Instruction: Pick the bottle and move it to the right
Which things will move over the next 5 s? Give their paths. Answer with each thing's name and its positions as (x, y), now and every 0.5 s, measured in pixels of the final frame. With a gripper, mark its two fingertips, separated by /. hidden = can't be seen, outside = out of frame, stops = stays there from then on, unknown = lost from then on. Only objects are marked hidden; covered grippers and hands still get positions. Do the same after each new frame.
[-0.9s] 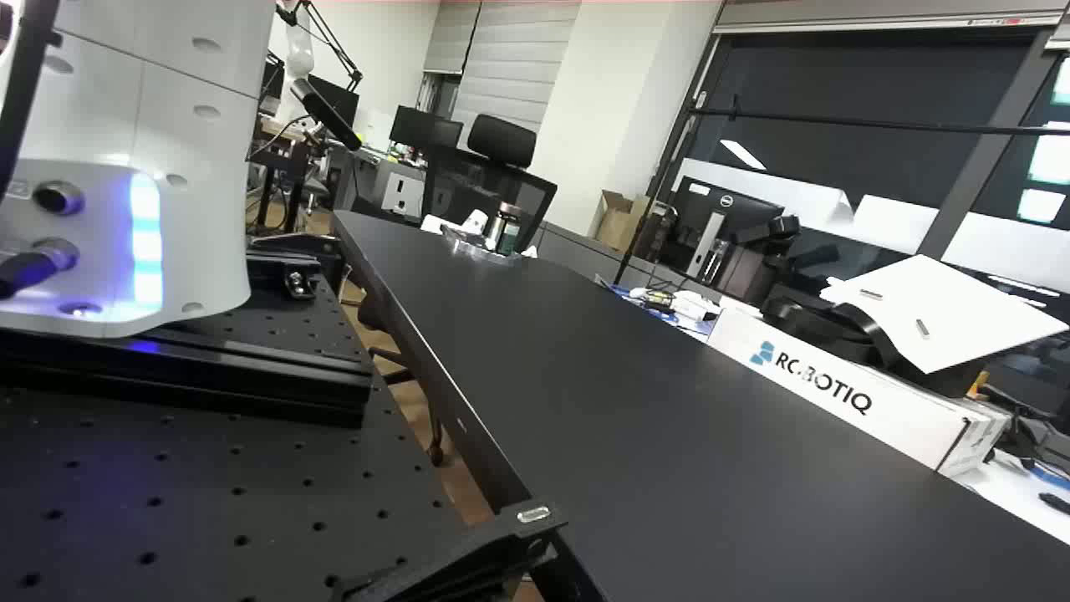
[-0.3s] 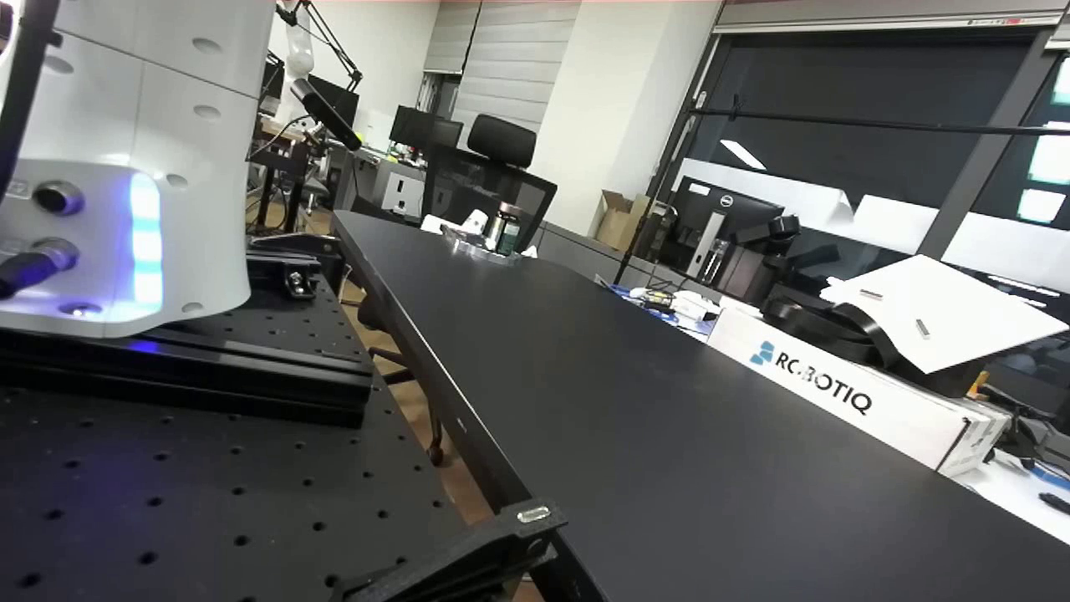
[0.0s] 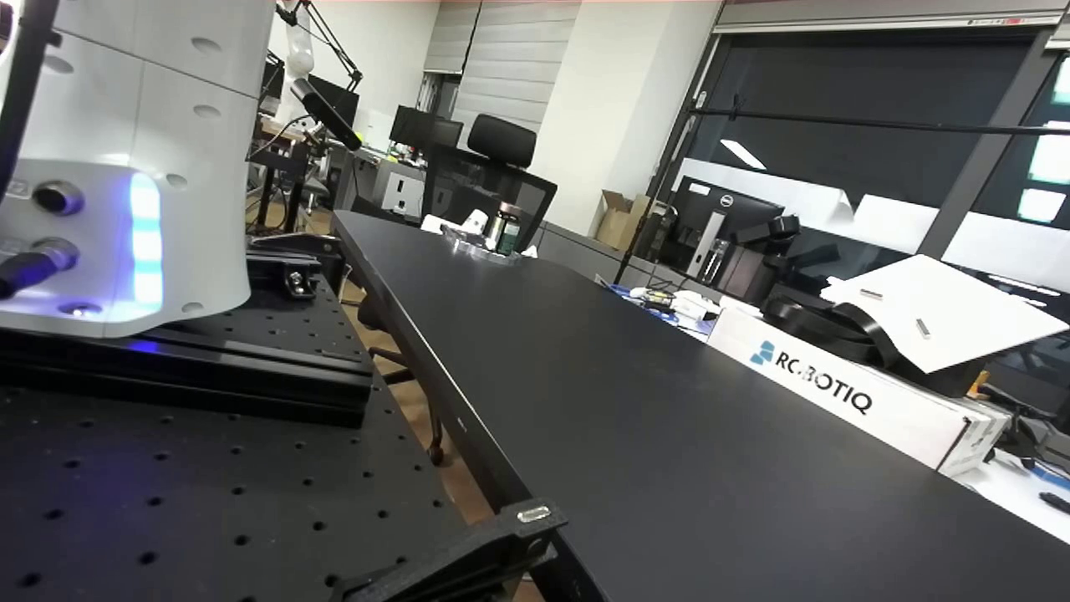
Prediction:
black two-finger gripper: outside (687, 107)/(761, 104) (640, 126)/(707, 127) (570, 155)/(626, 161) (507, 181)/(555, 191) (508, 183)/(555, 193) (505, 189)/(553, 199) (496, 197)/(543, 208) (491, 199)/(534, 210) (491, 204)/(535, 215) (497, 207)/(523, 216)

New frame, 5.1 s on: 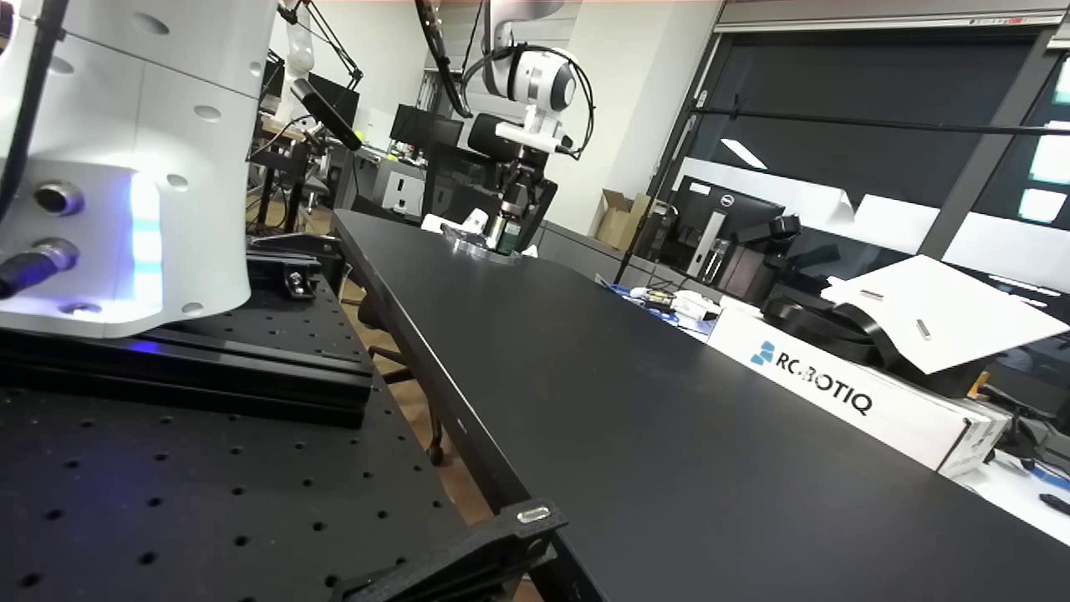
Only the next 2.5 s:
brown bottle with green label: (503, 229) (525, 206) (579, 205) (584, 236) (581, 270) (578, 303)
black two-finger gripper: (498, 207)/(522, 216) (520, 179)/(548, 189) (571, 179)/(600, 186) (578, 205)/(608, 210) (578, 235)/(609, 239) (578, 263)/(610, 266)

